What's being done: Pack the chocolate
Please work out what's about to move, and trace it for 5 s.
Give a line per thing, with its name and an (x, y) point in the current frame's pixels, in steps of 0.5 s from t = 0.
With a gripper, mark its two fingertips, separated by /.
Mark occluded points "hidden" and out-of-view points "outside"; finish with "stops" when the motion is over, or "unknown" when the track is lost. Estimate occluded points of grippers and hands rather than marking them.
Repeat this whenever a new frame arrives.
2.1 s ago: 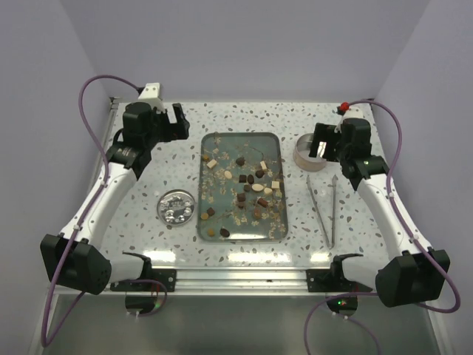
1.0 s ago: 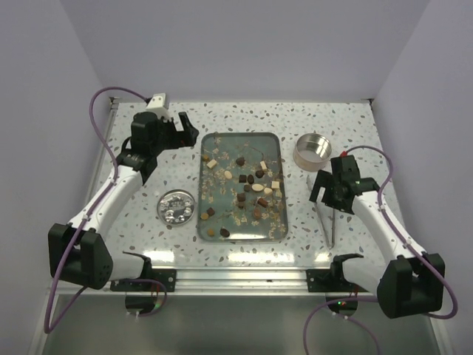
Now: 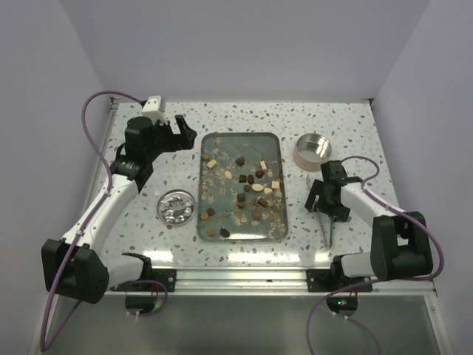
metal tongs: (324, 209) (322, 207) (323, 204) (325, 197) (324, 183) (311, 182) (281, 168) (261, 161) (256, 163) (253, 167) (252, 168)
robot's right gripper: (310, 211)/(333, 219) (313, 211)/(326, 216) (316, 210)/(330, 216) (318, 196)/(332, 202) (321, 183)/(335, 189) (301, 189)/(314, 191) (275, 171)/(287, 171) (257, 165)/(269, 164) (252, 171)/(263, 168) stops

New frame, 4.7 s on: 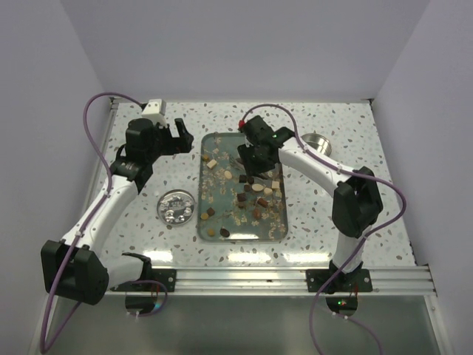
metal tongs: (251, 169) (253, 167) (253, 156) (281, 151) (309, 146) (316, 150) (318, 150) (308, 149) (284, 155) (273, 164) (273, 167)
dark round chocolate: (240, 161) (241, 161) (241, 150) hidden hidden hidden (316, 158) hidden hidden hidden hidden
robot's right gripper: (249, 175)/(259, 172) (253, 174)/(260, 172) (251, 165)/(257, 162) (273, 155)/(279, 153) (306, 150)/(313, 150) (313, 155)/(322, 155) (315, 155)/(326, 155) (310, 152)/(320, 151) (267, 163)/(276, 161) (272, 173)/(280, 171) (272, 171)/(280, 168)

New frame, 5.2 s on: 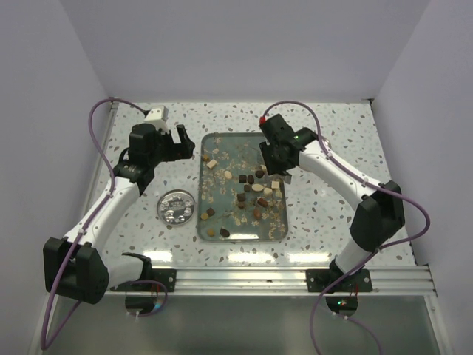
metal tongs: (273, 167) (275, 164) (275, 158) (297, 147) (321, 144) (322, 146) (308, 155) (286, 170) (286, 186) (285, 192) (284, 193)
white rectangular chocolate: (263, 165) hidden hidden hidden hidden hidden hidden hidden (319, 144) stops
robot's left gripper: (169, 145)/(194, 144) (170, 146)/(194, 144) (170, 146)/(194, 144) (170, 146)/(194, 144) (170, 146)/(194, 144) (170, 146)/(194, 145) (170, 146)/(194, 145) (171, 150)/(195, 148) (171, 158)/(194, 157) (169, 160)/(193, 159) (169, 161)/(193, 160)
robot's right gripper: (271, 172)/(280, 169) (274, 175)/(279, 173) (274, 166)/(279, 165) (301, 152)/(307, 151) (320, 152)/(325, 151) (319, 151)/(327, 151) (314, 152)/(320, 152) (281, 174)/(287, 173) (286, 191)/(293, 189) (282, 193)/(292, 191) (281, 195)/(292, 192)

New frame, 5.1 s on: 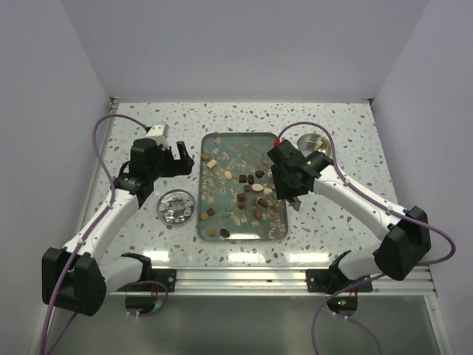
metal tongs: (284, 193) (283, 194) (280, 185) (288, 165) (316, 150) (317, 151) (306, 163) (285, 186) (281, 195) (280, 199) (281, 201)
robot's right gripper: (281, 196)/(292, 194) (279, 198)/(289, 196) (279, 192)/(285, 190) (280, 167)/(286, 166) (318, 152)/(324, 152) (317, 152)/(328, 151) (307, 157)/(316, 156) (285, 193)/(294, 191) (278, 199)/(287, 197) (276, 202)/(286, 200) (279, 203)/(288, 201)

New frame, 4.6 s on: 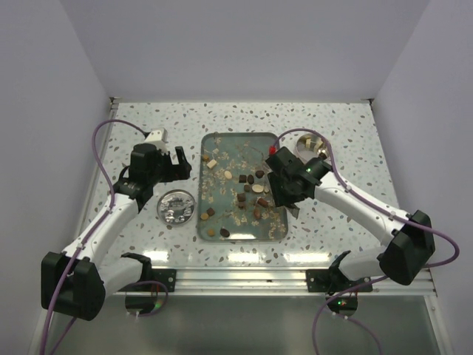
metal tongs: (280, 200) (281, 201) (281, 203) (280, 196) (280, 188) (299, 162) (313, 153) (316, 153) (288, 184) (282, 204) (280, 212)
white round chocolate: (268, 191) (268, 191) (268, 191) hidden hidden hidden hidden (303, 152) hidden (303, 152) (303, 152)
robot's right gripper: (278, 203)/(287, 201) (278, 204)/(288, 202) (278, 207)/(286, 205) (278, 204)/(285, 202) (280, 192)/(286, 190) (298, 162)/(305, 162) (313, 156)/(322, 156) (313, 156)/(323, 156) (282, 186)/(291, 185) (277, 210)/(286, 208) (276, 215)/(285, 213)

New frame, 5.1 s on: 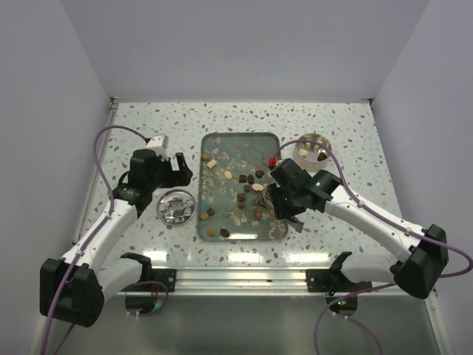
metal tongs: (280, 212) (281, 212) (281, 216) (281, 211) (278, 185) (292, 163) (314, 153) (319, 155) (308, 167) (288, 189) (281, 202)
brown oblong chocolate: (262, 202) (262, 202) (262, 202) (262, 196) (263, 171) (281, 149) hidden hidden hidden hidden (324, 153)
robot's right gripper: (276, 215)/(285, 213) (277, 215)/(286, 212) (278, 220)/(287, 217) (279, 217)/(284, 215) (268, 191)/(273, 189) (294, 160)/(299, 159) (313, 161)/(318, 160) (315, 162)/(324, 160) (315, 161)/(323, 160) (285, 194)/(292, 192) (272, 215)/(279, 212)

